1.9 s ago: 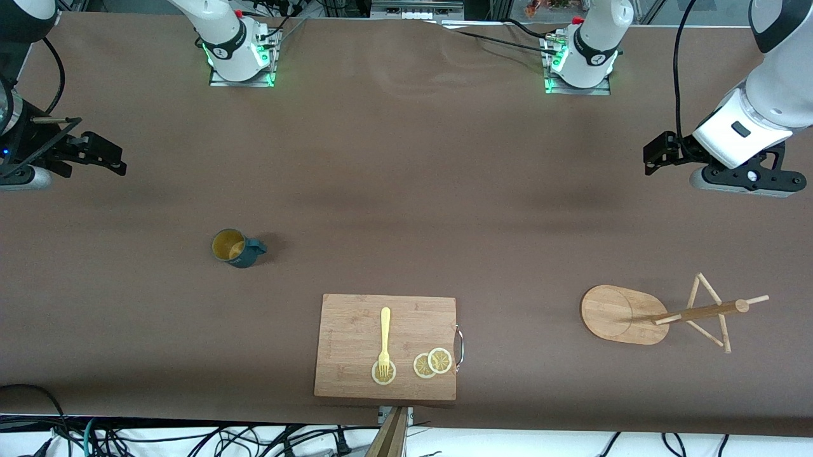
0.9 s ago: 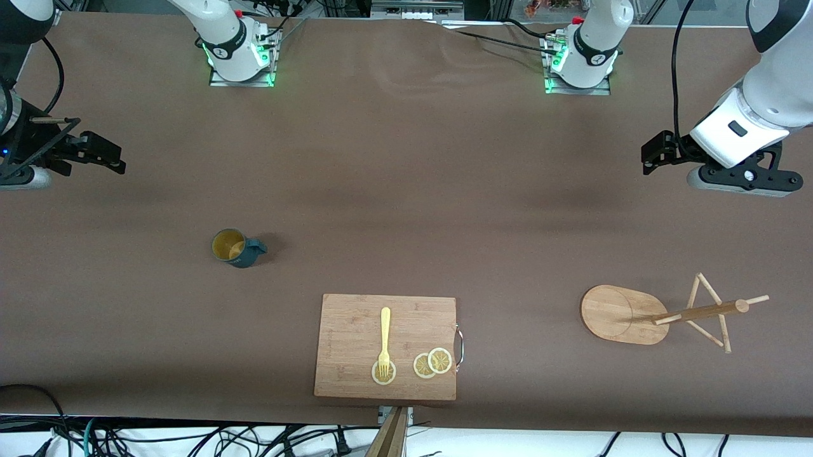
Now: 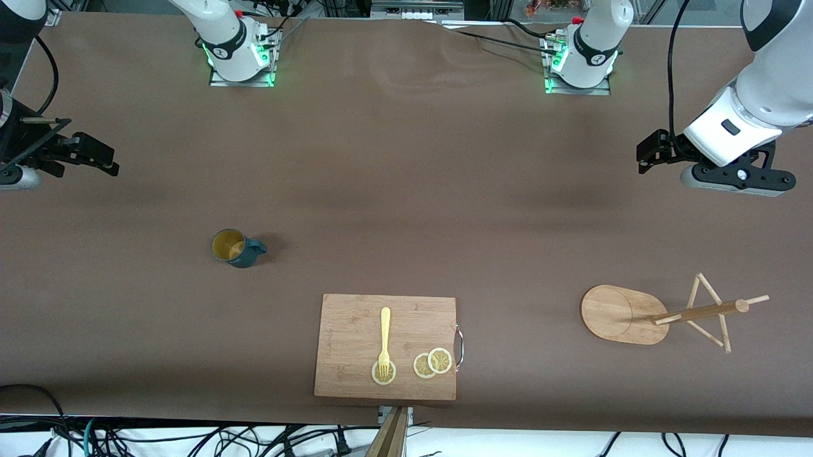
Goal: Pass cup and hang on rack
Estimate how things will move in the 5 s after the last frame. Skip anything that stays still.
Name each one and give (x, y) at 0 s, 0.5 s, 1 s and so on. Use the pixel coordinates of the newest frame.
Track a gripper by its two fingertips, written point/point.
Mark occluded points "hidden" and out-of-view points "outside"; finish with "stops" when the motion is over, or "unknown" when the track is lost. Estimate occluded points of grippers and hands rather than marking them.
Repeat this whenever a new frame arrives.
dark teal mug with yellow interior: (236, 248) (236, 248) (236, 248) (236, 248) (236, 248) (236, 248) (236, 248) (249, 248) (315, 244) (402, 231) (446, 215)
robot's right gripper: (65, 172)/(114, 171) (67, 179)/(116, 178) (117, 216)/(159, 215) (151, 243)/(189, 243) (188, 256)/(222, 255) (195, 247)/(228, 246) (207, 244)/(223, 244) (226, 245)/(228, 245) (292, 243)/(294, 243) (384, 227)/(386, 228) (433, 210)/(435, 210)

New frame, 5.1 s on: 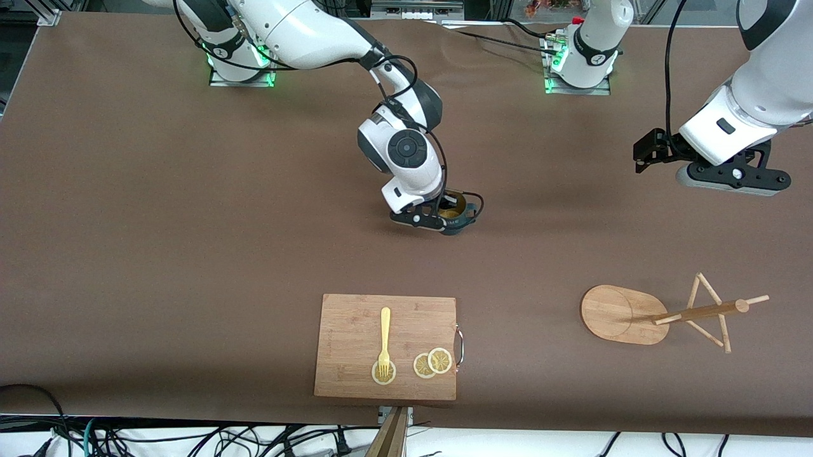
robot's left gripper: (639, 168)/(690, 175) (639, 168)/(691, 175) (639, 168)/(691, 175) (634, 165)/(685, 173) (613, 157)/(662, 168) (556, 143)/(596, 166) (519, 158)/(543, 193) (505, 183)/(512, 222) (505, 196)/(502, 233) (491, 195)/(487, 229) (471, 192)/(466, 222)
robot's right gripper: (435, 207)/(436, 207) (431, 200)/(433, 200) (428, 195)/(440, 197) (414, 193)/(449, 201) (273, 214)/(314, 225) (142, 177)/(187, 185) (105, 158)/(153, 160) (115, 163)/(163, 164) (113, 163)/(160, 164) (110, 165)/(158, 165) (104, 170)/(152, 171)

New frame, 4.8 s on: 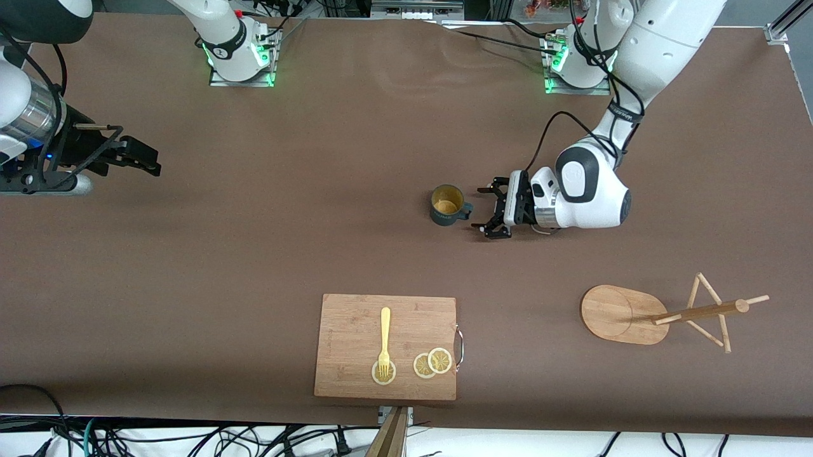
dark teal mug with yellow interior: (448, 206) (448, 206) (448, 206) (448, 206) (448, 206) (449, 205) (452, 203) (461, 203) (506, 208) (550, 213) (592, 211)
robot's left gripper: (478, 193)/(472, 225) (471, 192)/(465, 222) (471, 192)/(465, 222) (471, 193)/(465, 222) (470, 193)/(464, 222) (469, 193)/(464, 221) (463, 204)/(462, 211) (475, 204)/(474, 211) (515, 209)/(515, 218) (567, 211)/(566, 218) (609, 196)/(606, 202)

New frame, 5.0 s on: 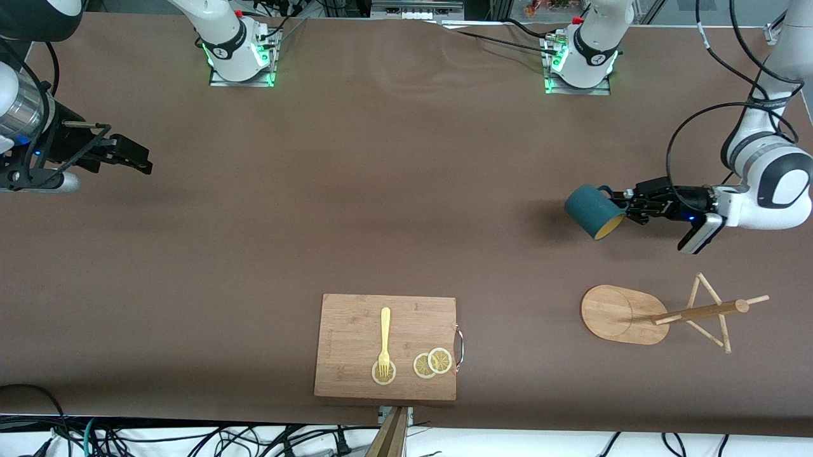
dark teal mug with yellow interior: (594, 211) (627, 213) (649, 227) (672, 240) (690, 255) (697, 269) (696, 277) (700, 281) (696, 282) stops
robot's left gripper: (611, 196)/(608, 202) (645, 197)/(641, 201) (672, 212)/(666, 214) (685, 220)/(679, 221) (712, 239)/(706, 239) (713, 254)/(707, 254) (713, 259)/(707, 259) (717, 263)/(710, 263) (738, 264)/(711, 262) (736, 243)/(727, 244) (698, 229)/(728, 239)

